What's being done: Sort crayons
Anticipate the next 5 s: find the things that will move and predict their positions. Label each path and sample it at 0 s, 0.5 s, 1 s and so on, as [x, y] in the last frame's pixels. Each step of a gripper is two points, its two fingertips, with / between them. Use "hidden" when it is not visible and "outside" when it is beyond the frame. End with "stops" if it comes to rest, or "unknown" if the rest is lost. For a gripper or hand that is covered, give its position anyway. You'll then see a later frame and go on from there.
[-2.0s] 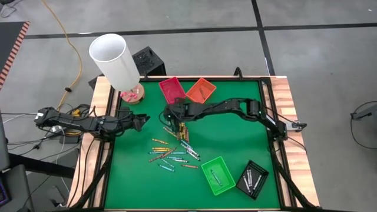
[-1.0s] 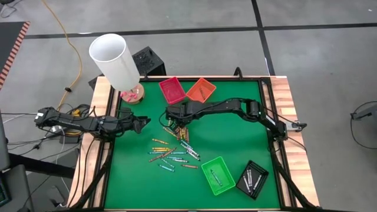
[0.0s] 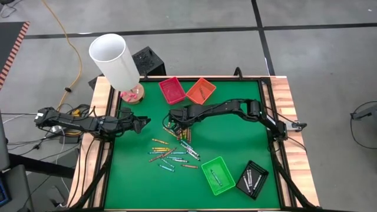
orange crayon: [186, 132] [190, 128] [206, 121] [213, 116] [220, 113] [225, 111] [230, 109] [234, 107] [237, 106] stops
orange crayon: [182, 129] hidden hidden hidden hidden hidden hidden [169, 93] stops
orange crayon: [183, 129] hidden [184, 126] [170, 120] stops
red crayon: [190, 135] [203, 131] [224, 122] [239, 114] hidden hidden hidden hidden hidden [257, 103] [257, 103]
red crayon: [188, 133] [198, 128] [216, 121] [229, 114] [240, 109] hidden hidden hidden hidden [256, 102] [256, 102]
robot's right gripper: [184, 125]/[187, 122] [185, 123]/[185, 123] [179, 121]/[179, 121] [169, 103]/[169, 103] [170, 84]/[170, 84] [170, 87]/[170, 86] [169, 88]/[171, 87] [172, 84]/[174, 82] [220, 84]/[221, 83] [247, 97]/[248, 96] [256, 102]/[256, 101]

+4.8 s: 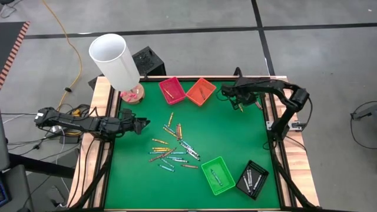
red crayon: [256, 102] [256, 102] [256, 102] [254, 102] [248, 101] [247, 101] hidden hidden hidden hidden hidden
robot's right gripper: [253, 102]/[254, 101] [257, 100]/[257, 100] [259, 99]/[259, 99] [259, 104]/[259, 104] [253, 103]/[253, 103] [262, 102]/[262, 102] [263, 102]/[263, 102] [259, 104]/[259, 104] [262, 103]/[262, 103] [262, 103]/[262, 103] [251, 100]/[251, 100]

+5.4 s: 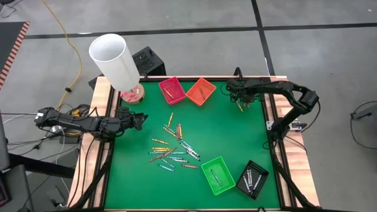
orange crayon: [239, 105] [239, 105] [239, 105] [239, 105] [239, 105] [229, 107] [220, 109] [215, 111] stops
red crayon: [247, 101] [247, 101] [247, 101] hidden [242, 101] hidden [234, 101] [232, 102] [232, 102] hidden hidden
red crayon: [244, 101] [244, 101] [244, 101] hidden hidden hidden hidden hidden [214, 90] [203, 93] [201, 94]
robot's right gripper: [247, 98]/[249, 98] [246, 99]/[251, 98] [249, 103]/[253, 103] [247, 102]/[251, 102] [245, 100]/[249, 100] [244, 101]/[248, 102] [245, 102]/[246, 102] [237, 95]/[237, 95] [211, 86]/[211, 86] [201, 91]/[201, 91] [203, 90]/[203, 90]

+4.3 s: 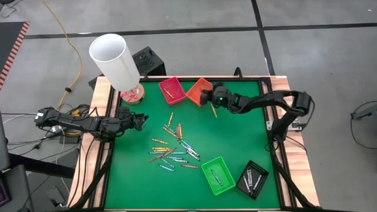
red crayon: hidden hidden hidden [232, 102] [232, 102] [232, 102] [232, 102] [232, 102] [231, 101] [228, 97] [214, 79]
robot's right gripper: [203, 90]/[203, 90] [201, 90]/[201, 90] [203, 90]/[203, 89] [202, 89]/[204, 89] [216, 89]/[218, 89] [228, 100]/[231, 98] [229, 106]/[234, 101] [232, 107]/[235, 105] [233, 106]/[234, 106] [232, 98]/[232, 98] [214, 79]/[214, 78]

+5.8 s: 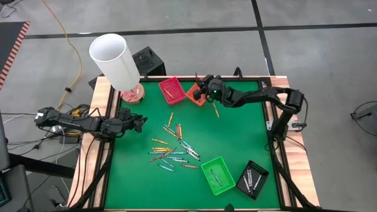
red crayon: [197, 79] [198, 83] [198, 86] [197, 87] [196, 89] stops
robot's right gripper: [197, 81]/[197, 81] [198, 85]/[198, 85] [201, 88]/[201, 88] [201, 86]/[201, 86] [202, 87]/[202, 87] [202, 89]/[203, 89] [203, 89]/[203, 89] [202, 89]/[203, 88] [199, 86]/[201, 86] [208, 97]/[210, 96] [218, 111]/[221, 109]

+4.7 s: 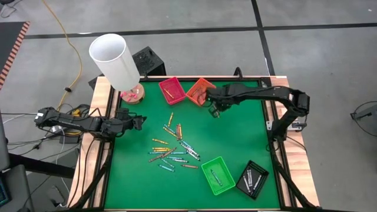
robot's right gripper: [221, 106]/[223, 105] [216, 111]/[221, 107] [216, 116]/[221, 112] [215, 113]/[220, 109] [215, 112]/[220, 109] [215, 113]/[219, 110] [217, 114]/[219, 113] [218, 114]/[218, 114] [217, 117]/[217, 117] [227, 142]/[227, 142] [197, 136]/[197, 136]

